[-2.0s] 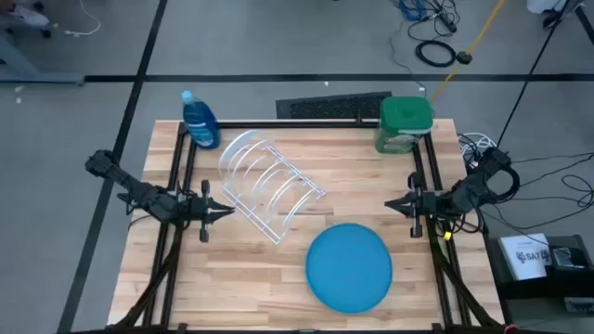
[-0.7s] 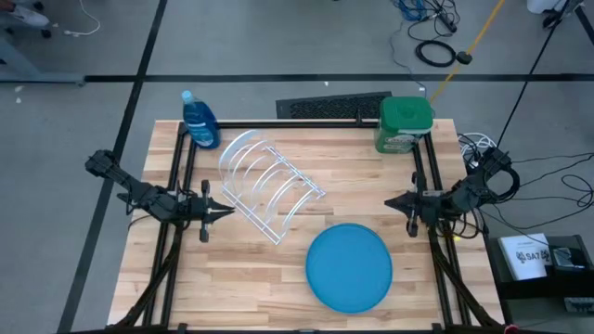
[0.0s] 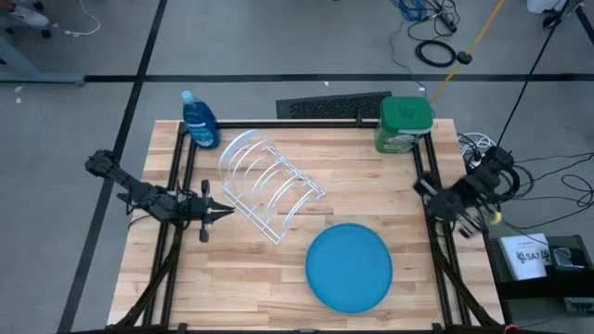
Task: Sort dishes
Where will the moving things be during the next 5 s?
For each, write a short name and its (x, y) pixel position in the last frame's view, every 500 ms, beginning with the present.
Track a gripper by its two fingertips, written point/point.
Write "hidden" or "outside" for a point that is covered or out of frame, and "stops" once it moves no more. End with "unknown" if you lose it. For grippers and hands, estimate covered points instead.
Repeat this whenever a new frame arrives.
blue plate: (349, 268) (349, 268) (349, 268) (349, 268) (349, 268) (348, 259) (347, 251) stops
robot's left gripper: (233, 209)/(233, 211) (233, 205)/(233, 207) (225, 200)/(224, 202) (226, 214)/(225, 216) (229, 216)/(229, 218) stops
robot's right gripper: (429, 208)/(429, 208) (398, 208)/(398, 208) (368, 220)/(368, 220) (352, 218)/(352, 215) (345, 232)/(344, 220) (347, 229)/(347, 215) (337, 213)/(337, 202) (335, 215)/(332, 204) (336, 216)/(333, 205) (334, 212)/(333, 208) (332, 207)/(332, 207)

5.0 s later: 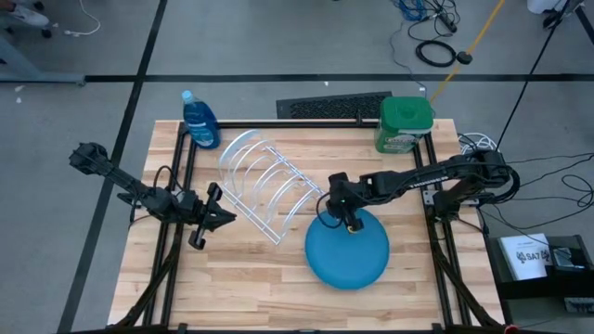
blue plate: (347, 247) (339, 240) (331, 227) (319, 223) (319, 237) (327, 263) (325, 280) (321, 284) (322, 284) (325, 281) (328, 278)
dark green plate: hidden (349, 246) (349, 246) (349, 246) (349, 246) (349, 246) (349, 246) (349, 246) (348, 243) (347, 236) (346, 230)
robot's left gripper: (232, 216)/(232, 218) (233, 215)/(232, 217) (234, 210)/(233, 212) (235, 204)/(235, 206) stops
robot's right gripper: (332, 207)/(332, 207) (324, 200)/(324, 200) (320, 191)/(320, 191) (318, 189)/(318, 189) (316, 190)/(316, 190) (331, 204)/(331, 203) (328, 241)/(324, 227) (325, 253)/(321, 239) (325, 254)/(322, 244) (324, 250)/(323, 249) (323, 246)/(323, 246)

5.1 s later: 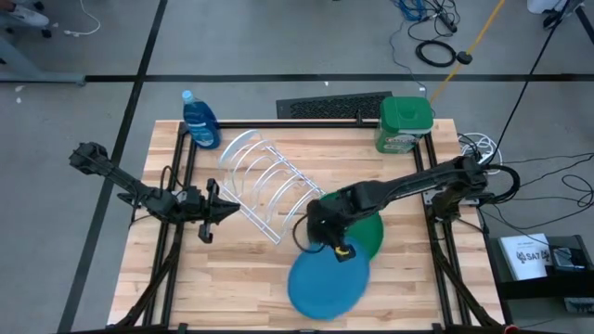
blue plate: (329, 277) (288, 231) (255, 188) (252, 161) (248, 134) (246, 138) (245, 147) (246, 156) stops
dark green plate: (345, 228) (347, 221) (349, 214) stops
robot's left gripper: (236, 205)/(236, 207) (236, 207)/(235, 209) (213, 209)/(212, 211) (196, 204)/(195, 207) (186, 197)/(185, 199) (188, 194)/(188, 196) (193, 193)/(192, 195) (194, 192)/(194, 195) (195, 192)/(195, 195) (198, 195)/(198, 197) (202, 198)/(202, 200)
robot's right gripper: (319, 241)/(319, 240) (303, 211)/(303, 211) (282, 156)/(282, 155) (274, 120)/(274, 120) (276, 109)/(276, 109) (264, 107)/(264, 106) (258, 121)/(258, 121) (256, 134)/(255, 132) (256, 144)/(251, 132) (283, 150)/(280, 136) (315, 175)/(313, 163)

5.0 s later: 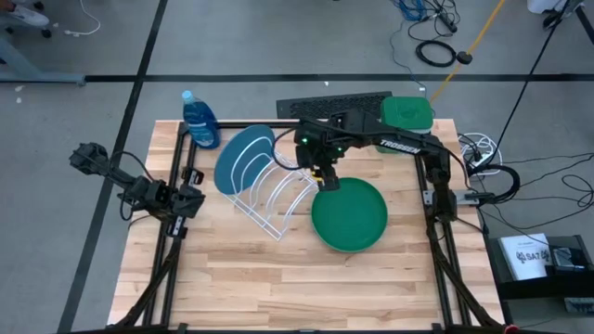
robot's left gripper: (202, 198)/(202, 200) (207, 201)/(207, 204) (215, 199)/(214, 201) (215, 193)/(215, 195) stops
robot's right gripper: (315, 175)/(313, 163) (289, 175)/(289, 161) (343, 178)/(345, 167) (354, 182)/(357, 172) (351, 185)/(353, 175) (350, 182)/(350, 181) (358, 174)/(358, 173) (358, 164)/(358, 164) (351, 179)/(351, 178) (348, 189)/(347, 182) (345, 188)/(344, 181)

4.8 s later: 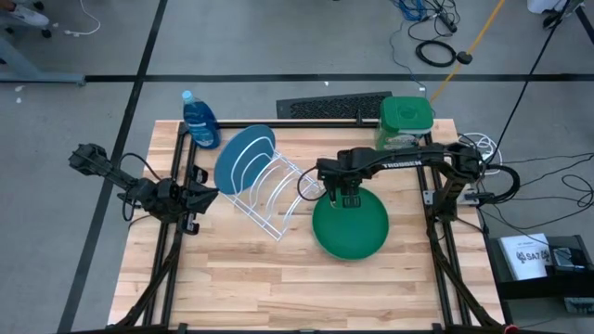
dark green plate: (351, 223) (350, 220) (350, 218) (349, 214) (348, 201) (344, 194) (333, 196) (316, 194) (285, 181) (258, 161) (255, 155)
robot's right gripper: (347, 187)/(346, 179) (344, 189)/(343, 183) (341, 182)/(341, 181) (343, 179)/(343, 179) (351, 166)/(351, 166) (357, 157)/(357, 157) (350, 155)/(350, 155) (333, 151)/(333, 151) (306, 138)/(306, 138) (283, 117)/(283, 117) (277, 117)/(277, 117)

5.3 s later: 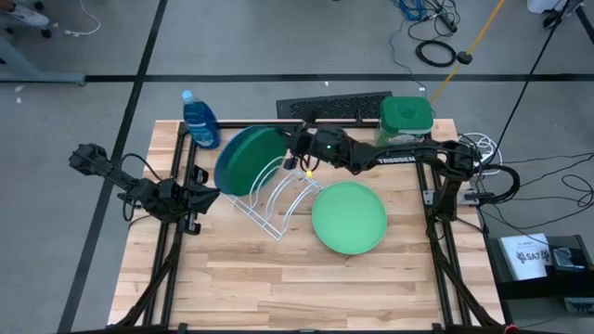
robot's right gripper: (276, 127)/(276, 127) (277, 139)/(280, 131) (281, 146)/(286, 133) (324, 187)/(326, 175) (339, 200)/(340, 190) (346, 185)/(347, 176) (349, 185)/(351, 176) (347, 188)/(348, 184) (346, 185)/(346, 184) (351, 172)/(351, 171) (349, 191)/(350, 189)

